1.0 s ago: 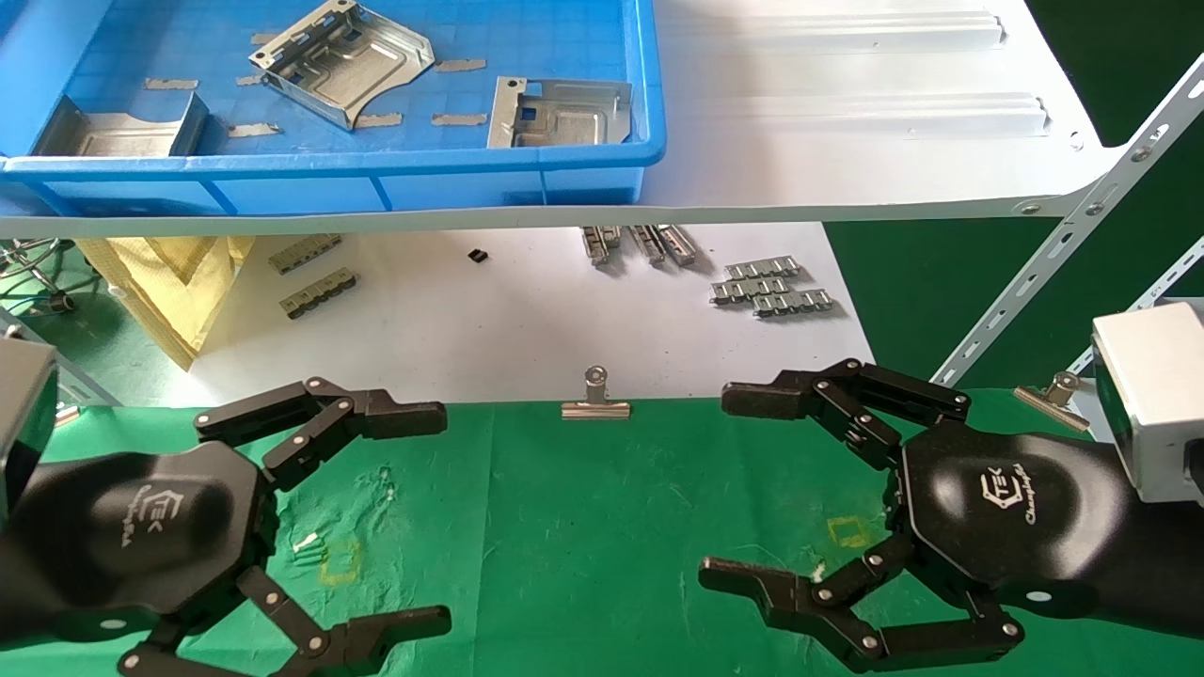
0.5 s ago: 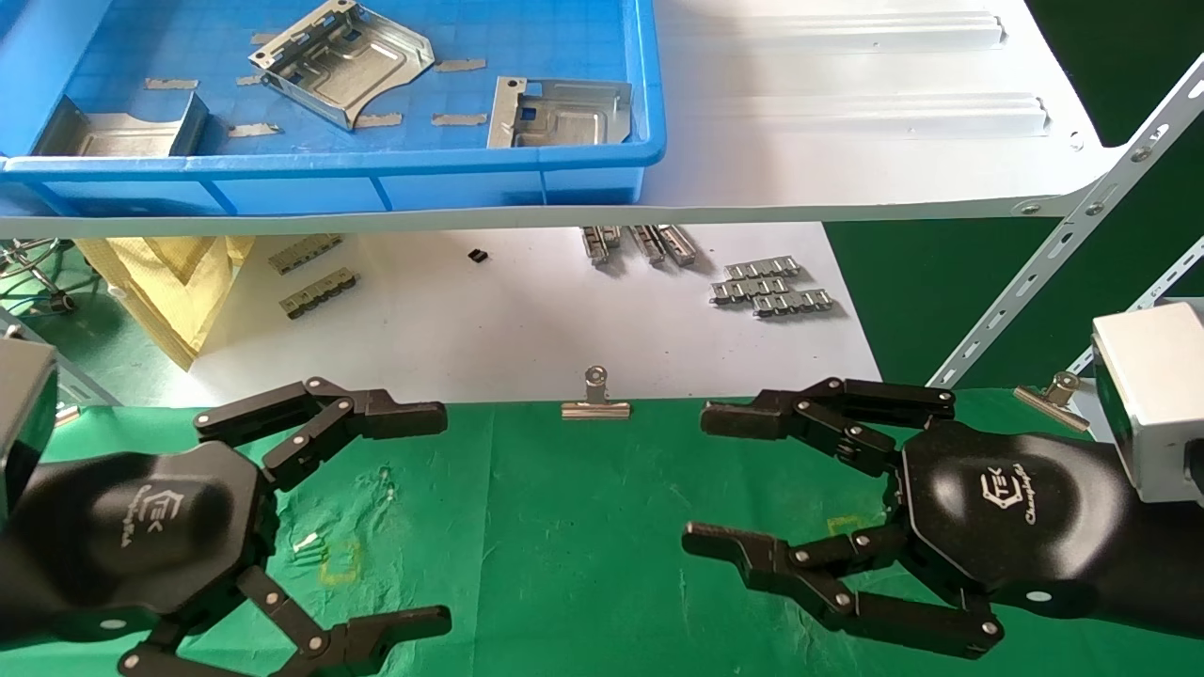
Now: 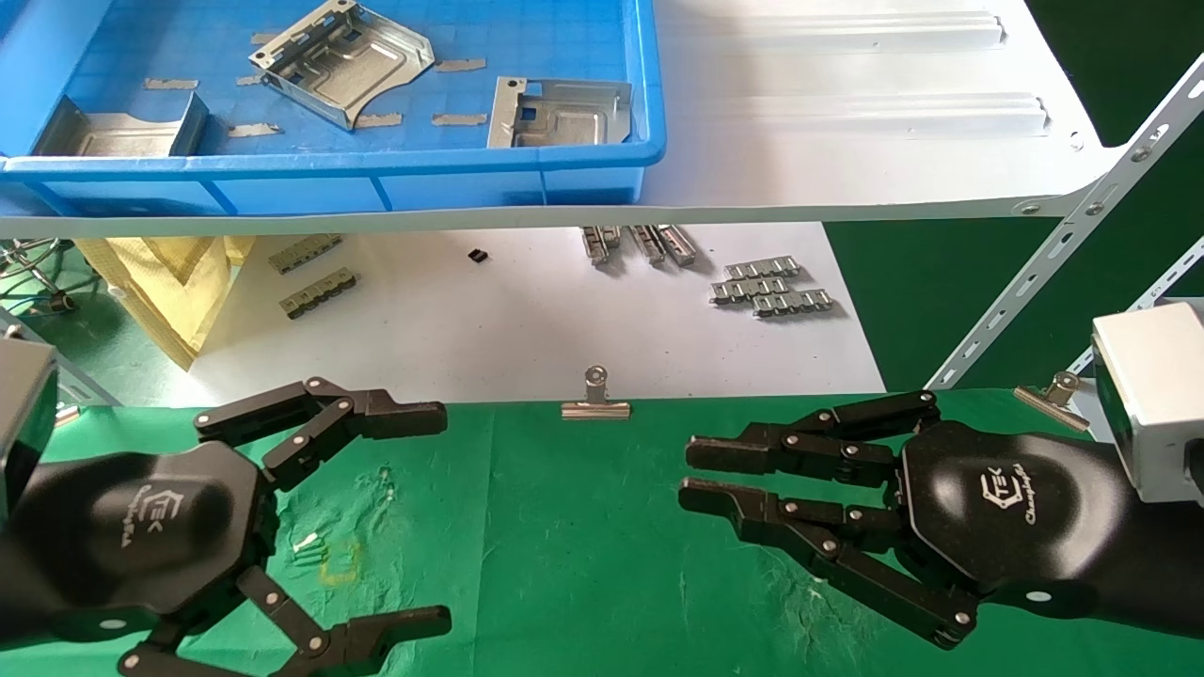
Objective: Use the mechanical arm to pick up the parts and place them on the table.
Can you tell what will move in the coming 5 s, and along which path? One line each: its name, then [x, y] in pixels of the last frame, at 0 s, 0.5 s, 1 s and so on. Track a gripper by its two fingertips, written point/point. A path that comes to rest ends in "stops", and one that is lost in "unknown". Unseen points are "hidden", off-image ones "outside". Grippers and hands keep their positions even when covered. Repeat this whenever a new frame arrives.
stamped metal bracket: [344, 64] [344, 64] [344, 64] [344, 64] [344, 64] [356, 60] [395, 56] [397, 369] [367, 462] [337, 555] [340, 553]
robot's left gripper: [456, 591]/[450, 426] [464, 147]/[415, 66] [400, 12]/outside [371, 49]/[309, 18] [349, 58]/[305, 36] [338, 28]/[321, 19] [381, 41]/[373, 32] [385, 303]/[382, 287] [338, 511]/[339, 497] [348, 502]/[349, 486] [381, 438]/[372, 402]
robot's right gripper: [777, 487]/[778, 444] [775, 470]/[776, 459] [775, 469]/[775, 461] [775, 469]/[775, 461] [775, 469]/[775, 461] [775, 469]/[775, 461] [775, 475]/[776, 455] [781, 504]/[784, 431] [799, 540]/[800, 407] [808, 553]/[808, 400] [809, 553]/[809, 399]

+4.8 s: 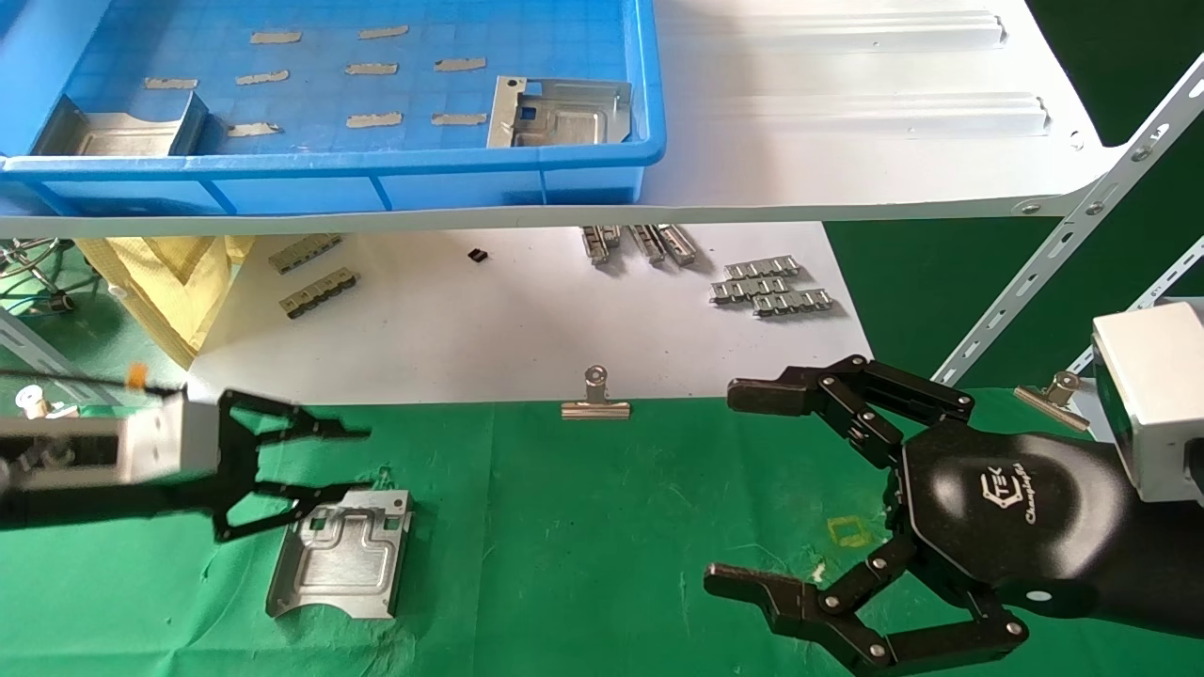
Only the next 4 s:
robot's left gripper: [371, 466]/[368, 440] [380, 425]/[362, 370] [391, 443]/[368, 361] [411, 461]/[390, 362] [429, 495]/[413, 378] [445, 569]/[437, 419] [455, 632]/[452, 456] [453, 623]/[450, 450] [453, 620]/[449, 449]

